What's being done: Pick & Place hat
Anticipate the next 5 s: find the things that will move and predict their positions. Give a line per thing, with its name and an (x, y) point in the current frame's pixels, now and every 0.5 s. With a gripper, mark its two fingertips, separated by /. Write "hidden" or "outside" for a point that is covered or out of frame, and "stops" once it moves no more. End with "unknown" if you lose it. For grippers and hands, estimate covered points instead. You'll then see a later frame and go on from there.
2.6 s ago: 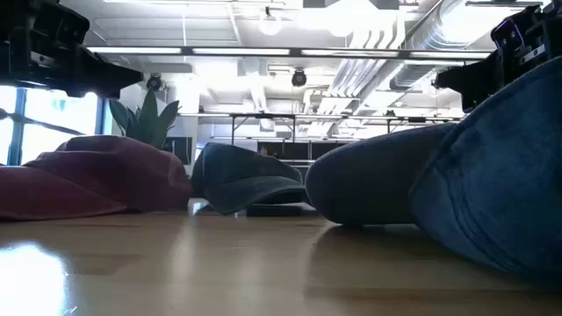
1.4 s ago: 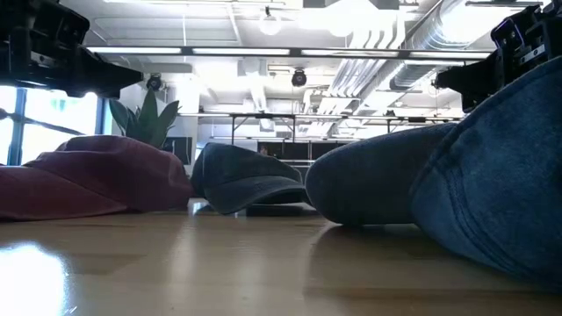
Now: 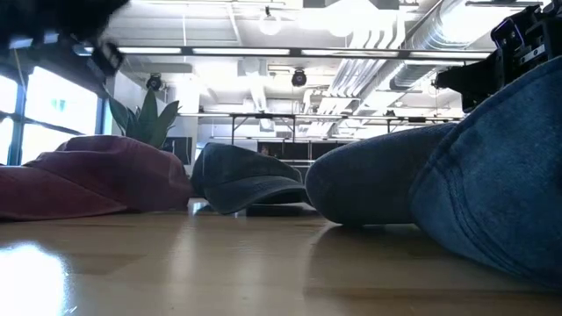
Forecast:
blue baseball cap: (483, 180) (483, 180) (483, 180) (483, 180) (504, 182) (485, 112) (448, 13) hidden (407, 6) (380, 14) (361, 20)
robot's left gripper: outside outside (257, 97)/(213, 88) (391, 87)/(350, 104) (384, 198)/(358, 220) (387, 59)/(387, 59) outside outside outside outside outside
robot's right gripper: (437, 82)/(437, 82) (437, 82)/(437, 82) (437, 82)/(437, 82) (437, 81)/(437, 81) (437, 82)/(436, 82) (437, 82)/(436, 82) (437, 83)/(437, 83) (437, 83)/(436, 83) outside outside outside/(396, 18)

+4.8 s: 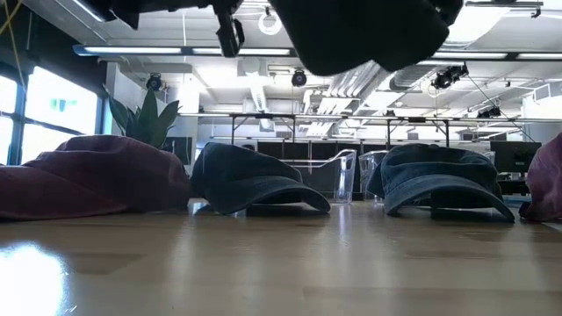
blue baseball cap: (364, 19) (357, 21) (361, 47) (367, 77) (334, 86) (313, 118) (314, 141) (315, 146) (313, 145) (312, 147) (317, 158)
robot's left gripper: outside outside (284, 34)/(282, 23) (251, 50)/(248, 20) outside (216, 2)/outside (212, 8)/outside (212, 9)/outside (220, 24)/(223, 1) (229, 28)/(234, 4) (232, 35)/(237, 11)
robot's right gripper: outside/(406, 3) outside outside outside (320, 29)/(320, 29) (301, 72)/(301, 72) (316, 113)/(317, 114) (331, 87)/(341, 102) (335, 123)/(338, 126) (312, 125)/(312, 125) (333, 148)/(334, 148)

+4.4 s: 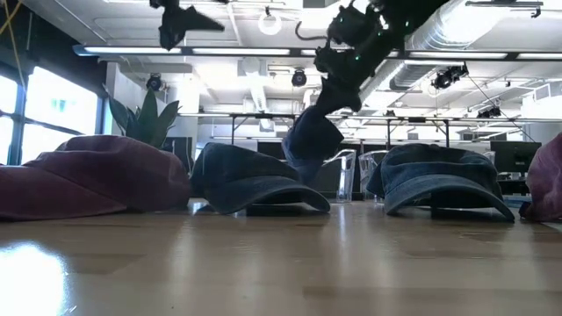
blue baseball cap: (311, 144) (316, 158) (319, 158) (319, 158) (320, 162) (321, 167) (321, 169) (320, 173) (320, 175) stops
robot's left gripper: (227, 26)/(231, 1) (232, 38)/(237, 14) (232, 36)/(237, 12) (236, 30)/(241, 4) (236, 32)/(242, 7) (239, 37)/(245, 12) stops
robot's right gripper: (312, 118)/(313, 119) (326, 144)/(326, 144) (342, 118)/(345, 121) (295, 115)/(297, 116) (329, 147)/(330, 147) (318, 126)/(318, 126) (331, 147)/(331, 147) (330, 157)/(330, 157) (314, 146)/(314, 146) (325, 160)/(325, 160) (348, 87)/(348, 87)

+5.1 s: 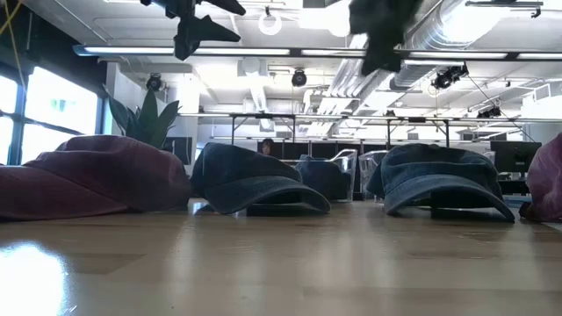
maroon baseball cap: (553, 181) (552, 182) (552, 184) (550, 188) (549, 192) (550, 195) (550, 198) (496, 171) (427, 137) (359, 103) (352, 102)
robot's left gripper: (241, 37)/(245, 13) (241, 32)/(243, 8) (241, 32)/(243, 8) (241, 33)/(243, 8) (243, 30)/(245, 5) (244, 26)/(245, 0) (244, 26)/(245, 1) (244, 26)/(246, 1) (250, 2)/outside outside outside
robot's right gripper: (367, 73)/(367, 73) outside outside outside outside outside outside outside outside (351, 12)/(350, 15) (346, 41)/(347, 42)

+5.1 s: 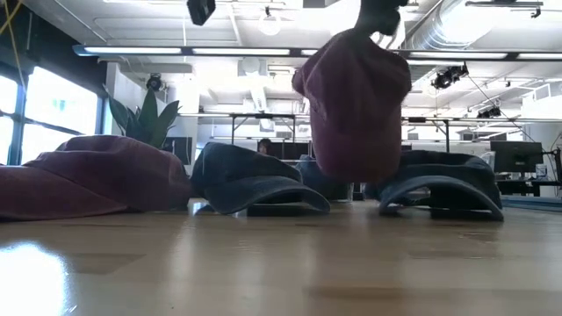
maroon baseball cap: (354, 104) (400, 127) (439, 195) (437, 189) (479, 171) (501, 171) (501, 171) (501, 171) (493, 193) (486, 190) (432, 190)
dark teal baseball cap: (255, 179) (241, 179) stops
robot's left gripper: outside outside outside outside (358, 2)/outside outside (462, 18)/(462, 17) (407, 151)/(407, 151) (336, 199)/(336, 199) (291, 101)/(291, 101) (172, 21)/(172, 21)
robot's right gripper: (355, 43)/(355, 44) (503, 103)/(494, 117) (473, 19)/(457, 74) (461, 176)/(459, 177) outside outside outside outside outside outside (458, 224)/(458, 224)

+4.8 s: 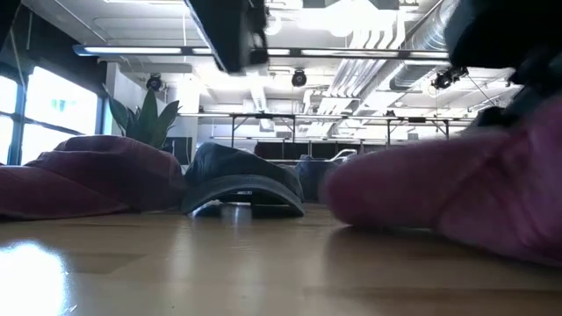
maroon baseball cap: (474, 186) (369, 197) (368, 195) (367, 194) (379, 193) (408, 191) (425, 191) (438, 181) (432, 128) (426, 75) (421, 13)
robot's left gripper: (220, 60)/(220, 60) outside outside (240, 46)/(240, 46) (266, 191)/(266, 191) (258, 137)/(258, 137) (224, 76)/(224, 76) (143, 76)/(143, 76) (159, 35)/(159, 35) outside outside
robot's right gripper: outside (335, 156)/(335, 156) (503, 52)/(497, 66) (481, 146)/(478, 167) (444, 178)/(445, 179) (479, 159)/(481, 160) outside/(533, 116) outside/(532, 133) (497, 205)/(492, 204) outside outside

